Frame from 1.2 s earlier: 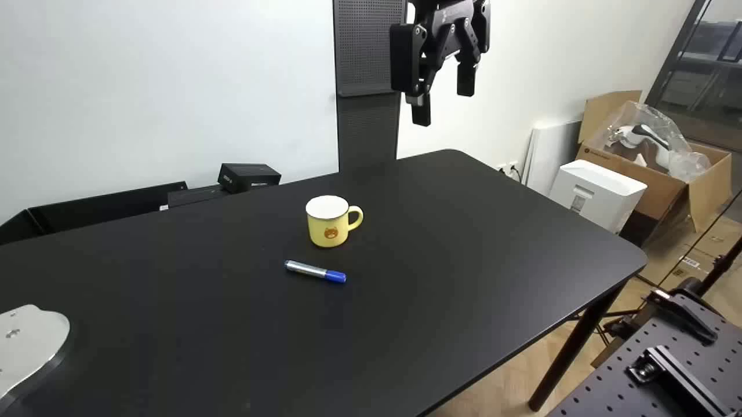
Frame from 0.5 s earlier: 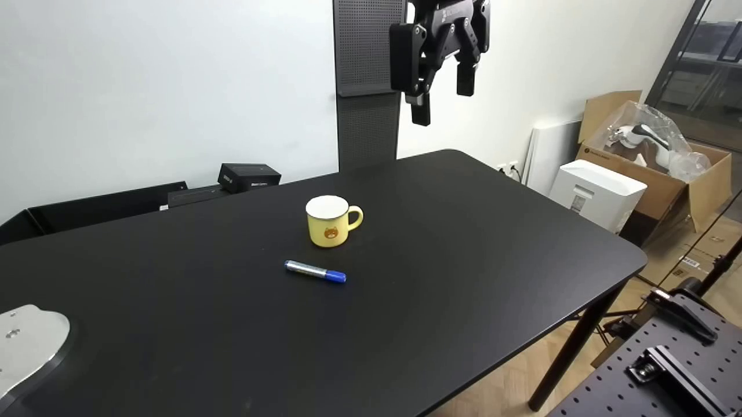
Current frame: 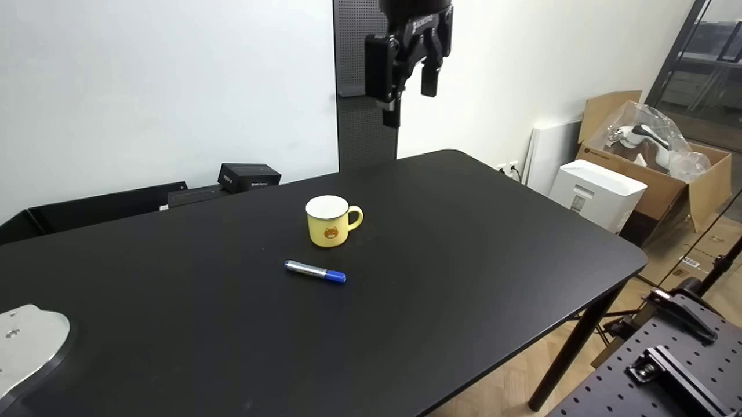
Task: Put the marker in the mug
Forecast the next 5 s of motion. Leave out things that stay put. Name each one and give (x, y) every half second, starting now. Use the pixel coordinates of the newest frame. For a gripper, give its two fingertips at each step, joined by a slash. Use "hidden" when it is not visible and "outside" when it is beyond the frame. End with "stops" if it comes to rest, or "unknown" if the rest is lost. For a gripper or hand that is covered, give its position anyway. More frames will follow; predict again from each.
silver marker with blue cap: (315, 271) (315, 271) (315, 271) (315, 271) (315, 271) (315, 271) (315, 271) (315, 271) (317, 269) (325, 253) (337, 221)
gripper: (425, 95)/(391, 124) (340, 138)/(320, 170) (323, 166)/(309, 198) (319, 161)/(305, 197) (334, 191)/(319, 226) (326, 231)/(304, 264) (323, 252)/(297, 283) (326, 254)/(307, 277) (329, 267)/(323, 275) (325, 263)/(320, 270) (317, 227)/(311, 233)

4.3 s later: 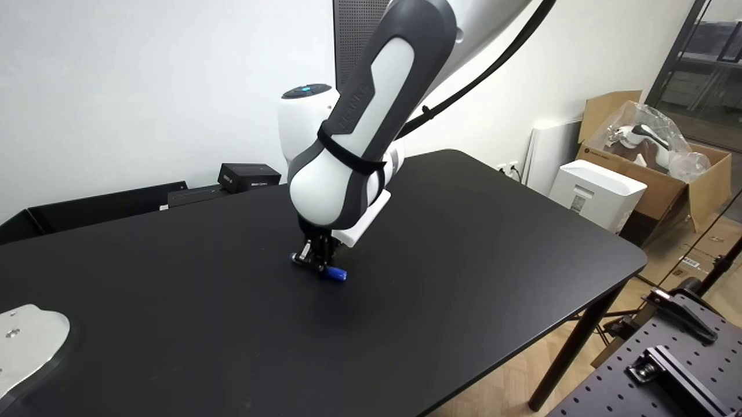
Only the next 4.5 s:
silver marker with blue cap: (319, 268) (331, 236) (344, 204) (356, 175) (359, 182) (362, 189) (361, 196) (348, 200) (336, 210) (329, 221)
gripper: (328, 267)/(323, 274) (318, 248)/(312, 254) (335, 196)/(328, 202) (364, 177)/(357, 182) (368, 187)/(361, 192) (376, 197)/(369, 202) (371, 195)/(364, 200) (356, 200)/(349, 205) (348, 203)/(338, 210) unknown

